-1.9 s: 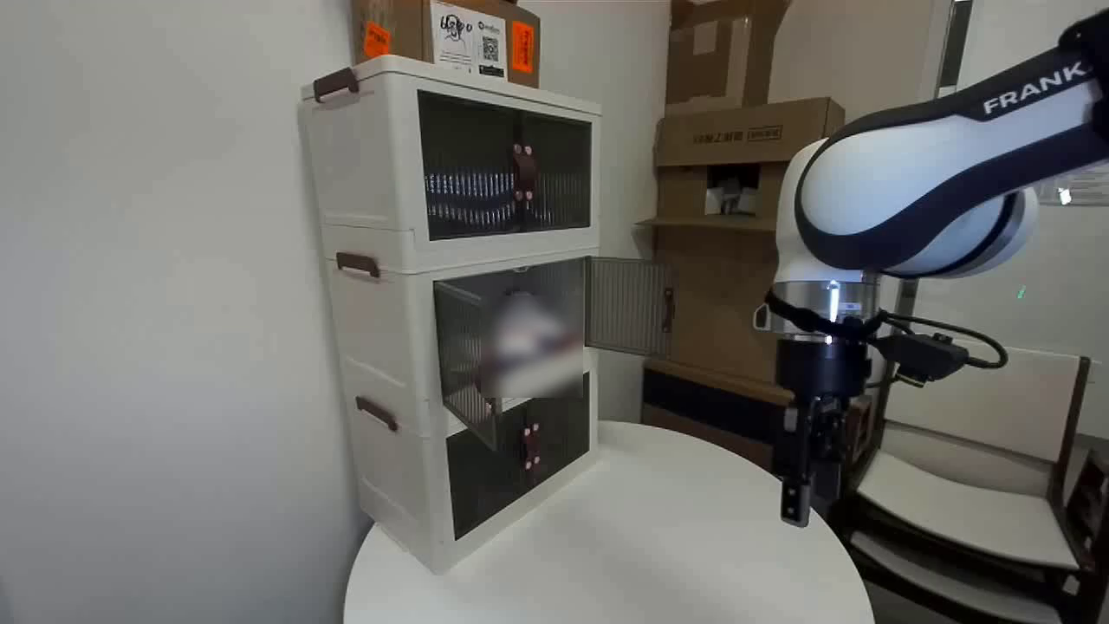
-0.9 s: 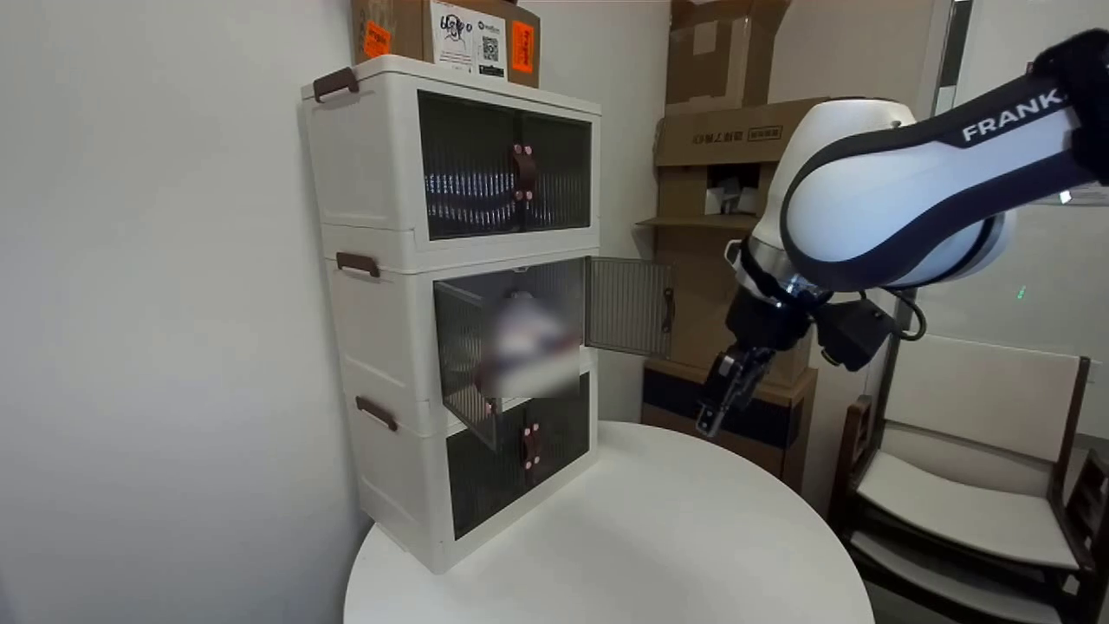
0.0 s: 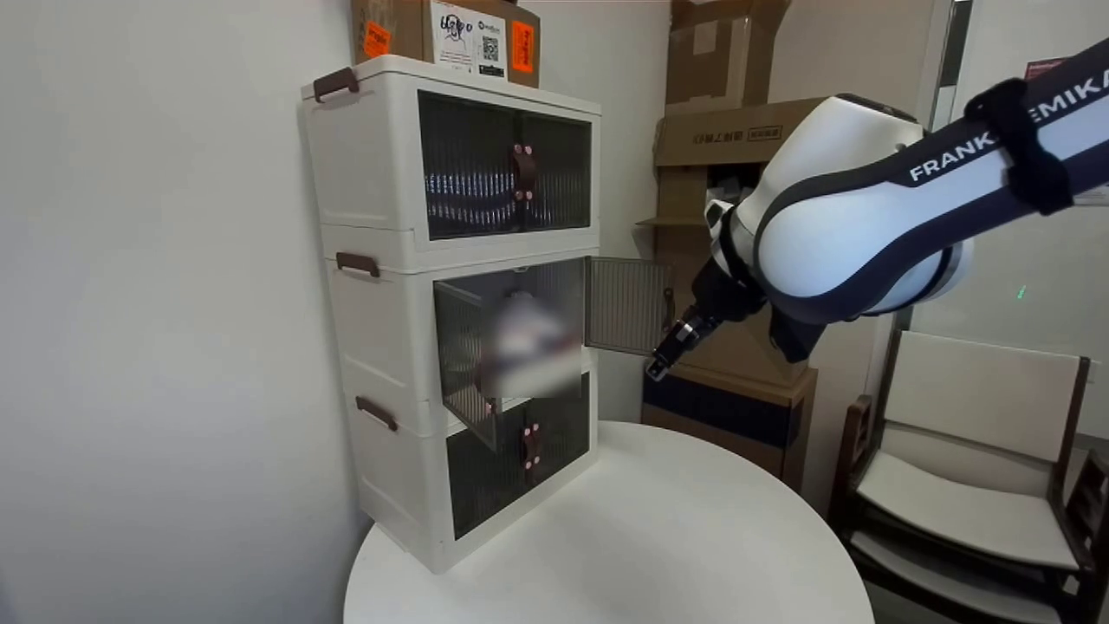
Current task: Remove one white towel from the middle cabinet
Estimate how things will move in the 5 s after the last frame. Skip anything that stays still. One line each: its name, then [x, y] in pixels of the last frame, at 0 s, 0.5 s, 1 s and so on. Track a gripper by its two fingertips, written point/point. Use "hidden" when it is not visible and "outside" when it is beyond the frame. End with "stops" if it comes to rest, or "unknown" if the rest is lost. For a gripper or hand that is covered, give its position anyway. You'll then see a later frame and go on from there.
gripper: [681, 343]/[652, 372] [678, 348]/[635, 368] [683, 349]/[633, 352] [664, 357]/[619, 347] [635, 355]/[594, 341] [641, 331]/[604, 316] [605, 323]/[570, 309] [587, 324]/[551, 310] [573, 329]/[537, 317] [564, 335]/[526, 324] [549, 334]/[513, 324]

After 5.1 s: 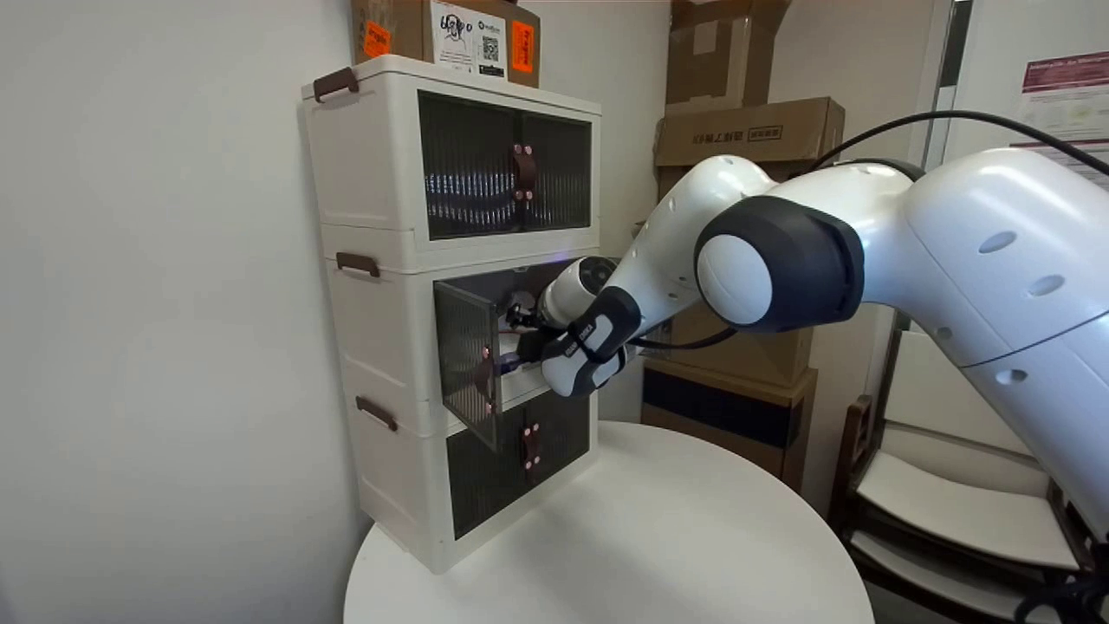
white towel with red stripes: [527, 328] [525, 328] [526, 330] [528, 334] [555, 345] [601, 347] [643, 357] [700, 419] [757, 481] [799, 532] [782, 540]
gripper: [547, 335]/[512, 325] [530, 336]/[516, 332] [528, 332]/[526, 332] [536, 329]/[534, 328] [568, 308]/[567, 308] [619, 256]/[617, 255] [676, 265]/[674, 264] [754, 327]/[752, 326] [811, 398]/[808, 397] [806, 445]/[803, 444] [752, 464]/[749, 463]

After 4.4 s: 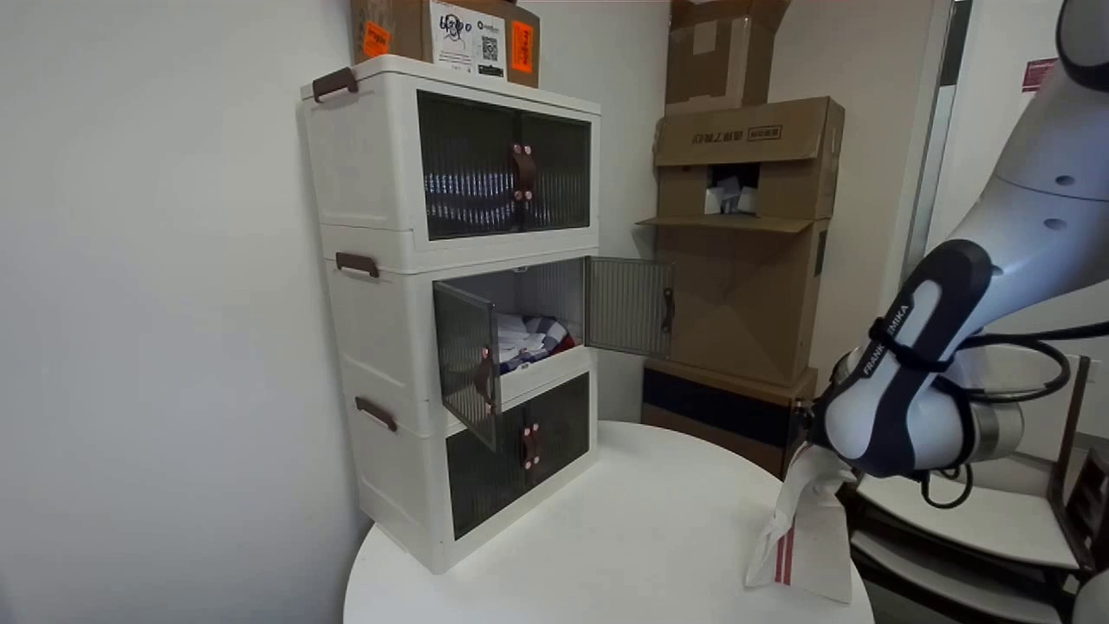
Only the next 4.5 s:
white towel with red stripes: [802, 530] [785, 539] [768, 547] [752, 555] stops
gripper: [811, 438]/[809, 438] [764, 461]/[762, 460] [733, 472]/[708, 463] [708, 474]/[659, 461] [667, 462]/[619, 464] [657, 397]/[621, 408] [629, 348]/[599, 345] [647, 325]/[617, 320] stops

